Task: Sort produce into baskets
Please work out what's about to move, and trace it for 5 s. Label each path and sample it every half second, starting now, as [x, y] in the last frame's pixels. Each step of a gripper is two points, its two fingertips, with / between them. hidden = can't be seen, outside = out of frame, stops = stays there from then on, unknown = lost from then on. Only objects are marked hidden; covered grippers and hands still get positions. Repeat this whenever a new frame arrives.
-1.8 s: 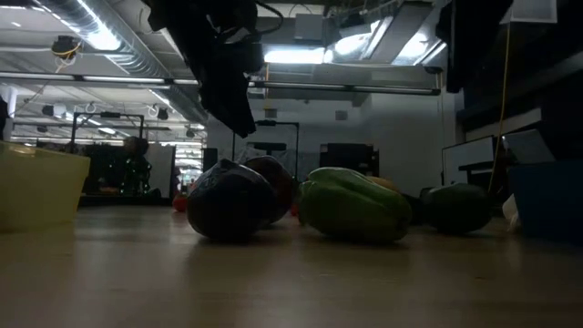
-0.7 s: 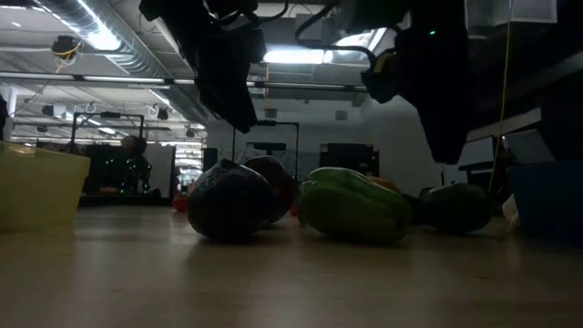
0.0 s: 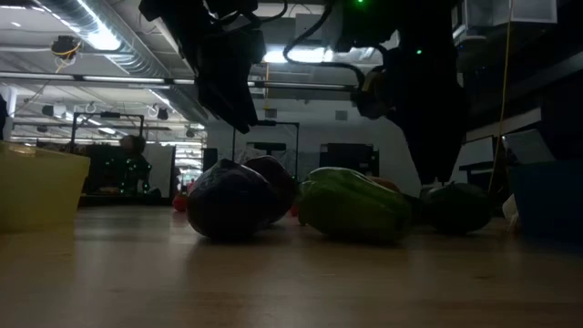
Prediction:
dark green avocado: [457, 209] [457, 209] [459, 209] [470, 185] hidden hidden hidden hidden hidden hidden hidden
robot's left gripper: [248, 132]/[256, 124] [248, 132]/[255, 124] [248, 132]/[255, 125] [249, 132]/[256, 124] [256, 127]/[265, 118] [256, 127]/[264, 118] [258, 118]/[260, 107] [257, 89]/[251, 65] [256, 87]/[249, 63] [280, 54]/[277, 13] [296, 65]/[302, 17]
robot's right gripper: [426, 176]/[445, 177] [436, 199]/[452, 192] [441, 215]/[452, 205] [456, 184]/[457, 181] outside/[546, 103] outside outside outside outside outside outside

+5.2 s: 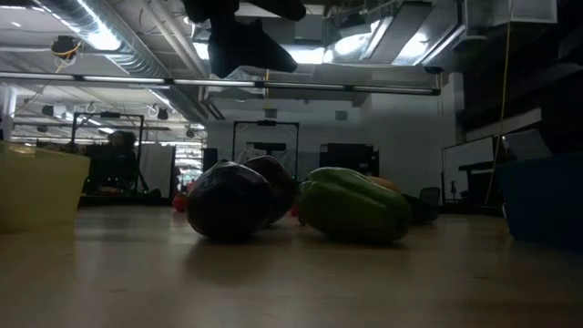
dark purple eggplant: [231, 201] [231, 201] [231, 201] [231, 201] [231, 201] [231, 201] [226, 201] [222, 199] [217, 185] [129, 91] [11, 92]
robot's left gripper: [295, 63]/[299, 13] [285, 87]/[297, 45] [276, 102]/[292, 38] [222, 135]/[224, 91] [210, 187]/[210, 166] [235, 181]/[243, 156] [238, 190]/[248, 172] [224, 220]/[229, 221] [217, 208]/[219, 207] [144, 109]/[136, 80] outside
robot's right gripper: outside outside outside outside outside outside outside/[546, 112] [483, 78]/[447, 86] [484, 72]/[459, 63] [460, 26]/[451, 28] [442, 38]/[440, 37]

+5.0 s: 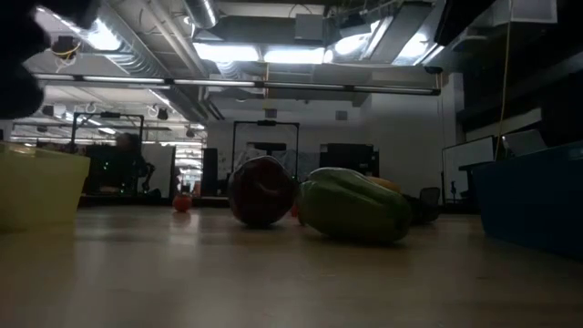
robot's left gripper: outside outside outside outside outside outside outside outside [6, 168]/outside [10, 167]/outside [35, 142]/outside
robot's right gripper: [442, 38]/[440, 37] [453, 44]/[448, 39] [458, 43]/[452, 44] [469, 123]/[477, 121] [470, 154]/[498, 161] [481, 185]/[524, 190] [494, 213]/[545, 224] [506, 221]/[550, 230] [520, 224]/[539, 228] [477, 174]/[494, 181] [398, 113]/[413, 129]

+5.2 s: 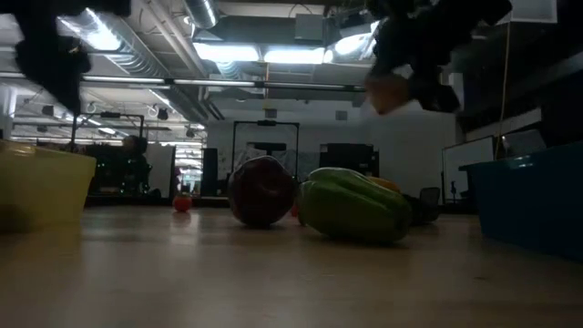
tan food piece: [388, 93] [342, 36] [329, 10] [328, 10] [327, 9] [327, 11] [328, 14] [300, 13] [253, 10] [225, 7] hidden
robot's left gripper: [79, 112]/[55, 52] [227, 37]/outside [278, 6]/outside [305, 12]/outside [321, 19]/outside [325, 15]/outside [327, 18]/[342, 4] [329, 21]/[344, 8] [315, 15]/outside [114, 50]/[96, 9] outside
robot's right gripper: [365, 84]/[378, 105] [323, 22]/[331, 49] outside/[315, 17] outside/[314, 12] outside/[314, 15] outside/[316, 21] outside/[317, 26] outside/[321, 42] outside/[319, 40] [337, 42]/[344, 83] [339, 47]/[347, 87]

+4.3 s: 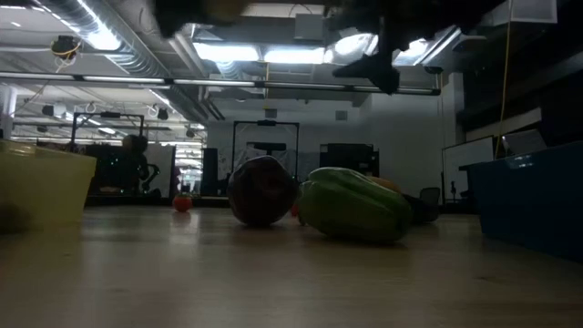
robot's left gripper: [235, 19]/outside outside outside outside outside outside outside outside outside outside [37, 95]/[4, 54]
robot's right gripper: [329, 23]/[334, 67] [339, 47]/[347, 87] [339, 47]/[347, 87] [338, 48]/[347, 88] [338, 49]/[347, 88] [339, 49]/[347, 89] [338, 49]/[347, 88] [339, 48]/[346, 87] [325, 36]/[337, 70] [314, 54]/[330, 91] [371, 58]/[383, 108]

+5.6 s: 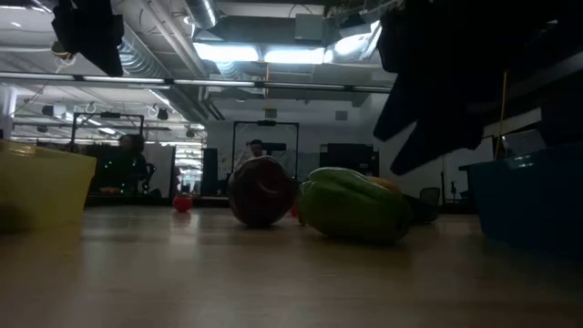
light green chayote: [354, 205] [354, 205] [354, 205] [354, 205] [354, 205] [354, 205] [348, 204] [341, 204] [337, 203] [300, 157] [245, 76]
robot's left gripper: [119, 74]/[107, 26] [124, 74]/[114, 29] [125, 75]/[115, 30] [125, 75]/[115, 30] [125, 75]/[115, 31] [125, 75]/[114, 30] [127, 75]/[116, 31] [130, 75]/[118, 32] [131, 75]/[119, 33] [160, 39]/outside [157, 34]/outside
robot's right gripper: [375, 127]/[393, 164] [382, 169]/[399, 196] [427, 186]/[439, 214] [380, 130]/[401, 161] [356, 144]/[382, 169] [358, 173]/[385, 190] [346, 193]/[376, 206] [335, 191]/[366, 204] [343, 195]/[359, 202] [325, 164]/[340, 174] [253, 43]/[267, 65]

